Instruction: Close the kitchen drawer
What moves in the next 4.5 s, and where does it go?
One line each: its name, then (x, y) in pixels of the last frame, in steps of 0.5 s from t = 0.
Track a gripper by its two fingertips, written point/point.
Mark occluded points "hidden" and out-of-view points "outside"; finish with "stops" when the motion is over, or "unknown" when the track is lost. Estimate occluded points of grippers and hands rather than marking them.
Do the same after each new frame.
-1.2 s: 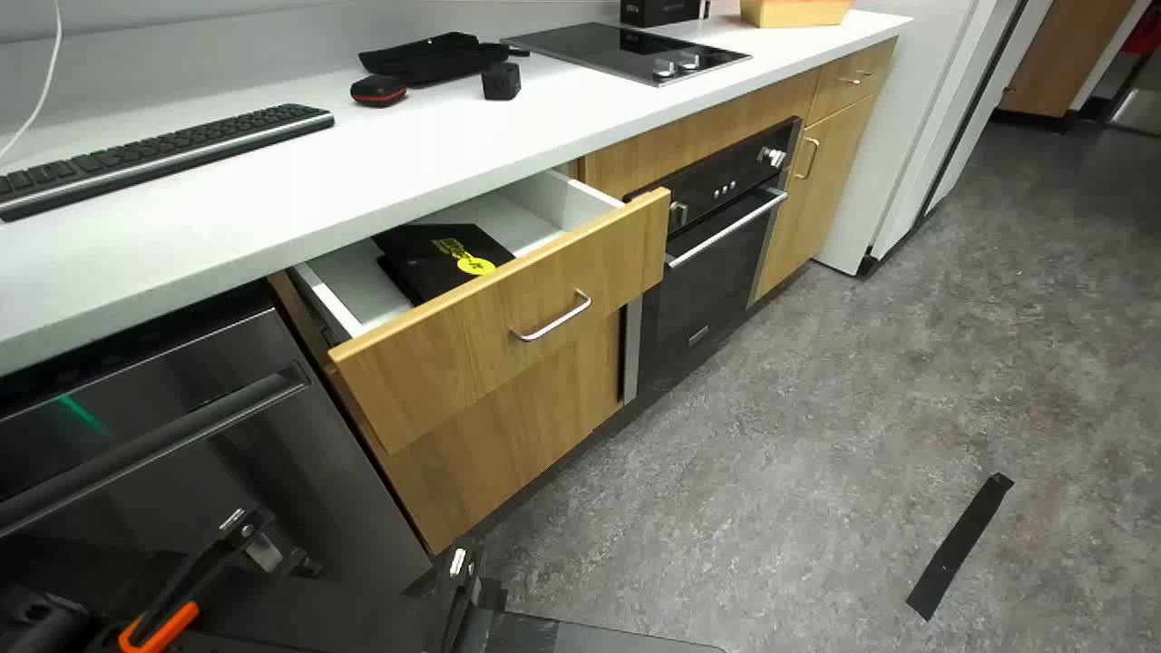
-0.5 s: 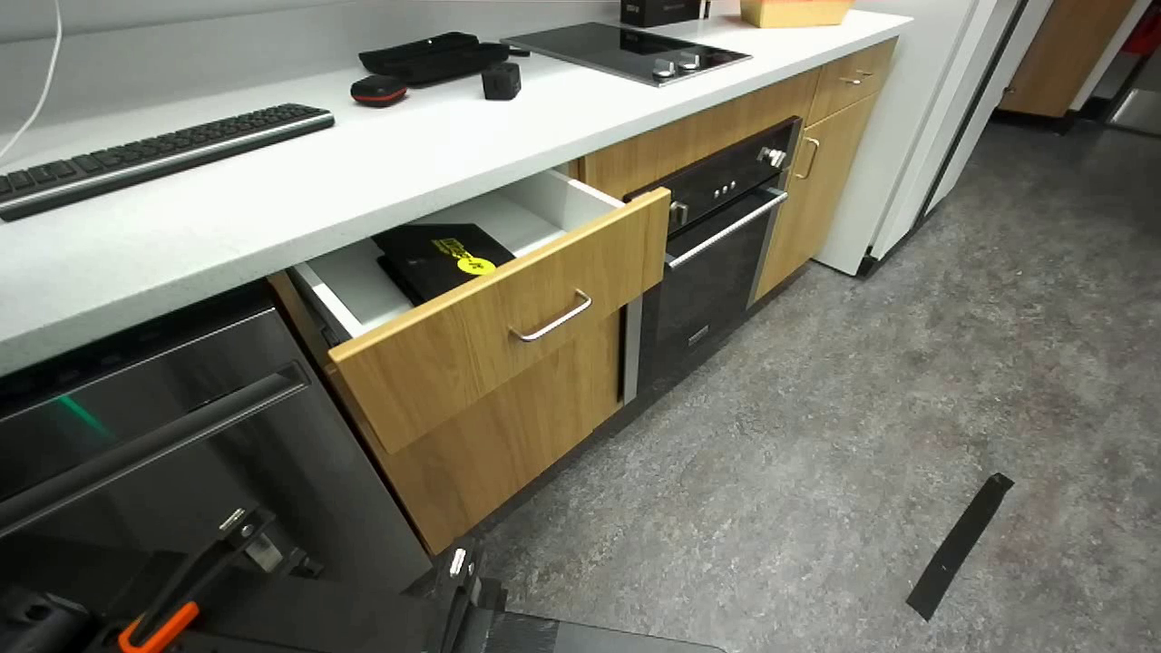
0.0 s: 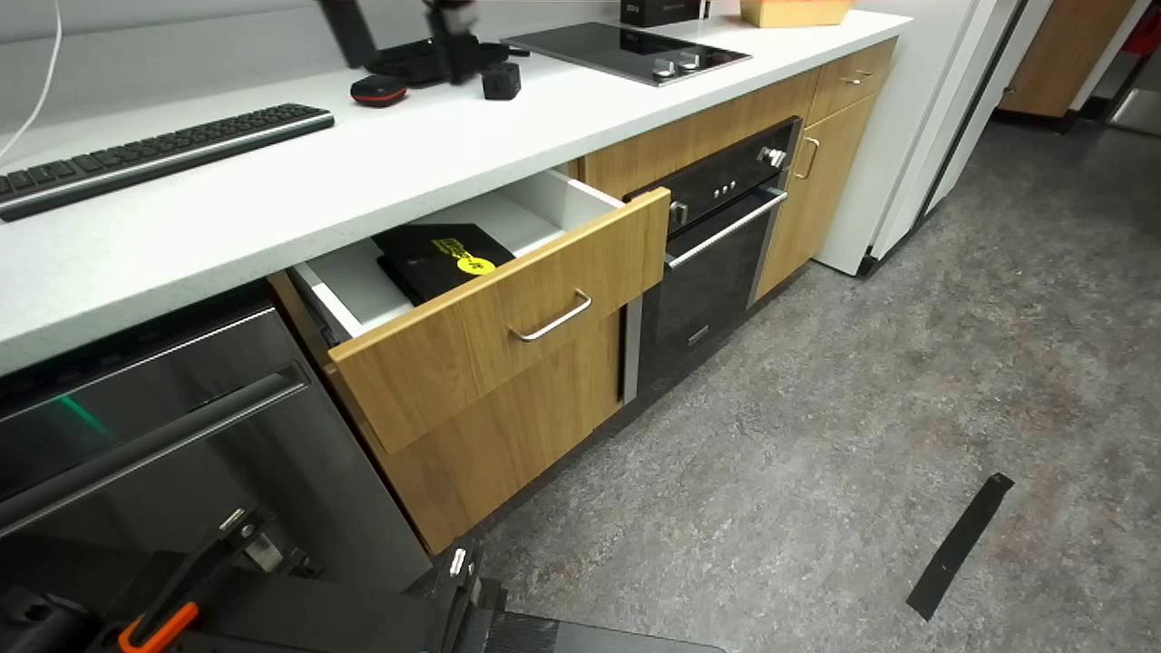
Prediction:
wooden drawer with metal handle: (484, 301) (484, 301) (484, 301) (484, 301) (484, 301) (484, 301) (484, 301) (472, 296) (439, 281) (415, 267)
black robot gripper: (361, 63)/(457, 80) (516, 145)/(613, 176) (525, 152)/(620, 181) (577, 202)/(661, 234) (635, 259)/(708, 294) (675, 309)/(738, 347) (637, 325)/(695, 361) (589, 310)/(638, 342) (545, 281)/(595, 307) (510, 263)/(562, 285)

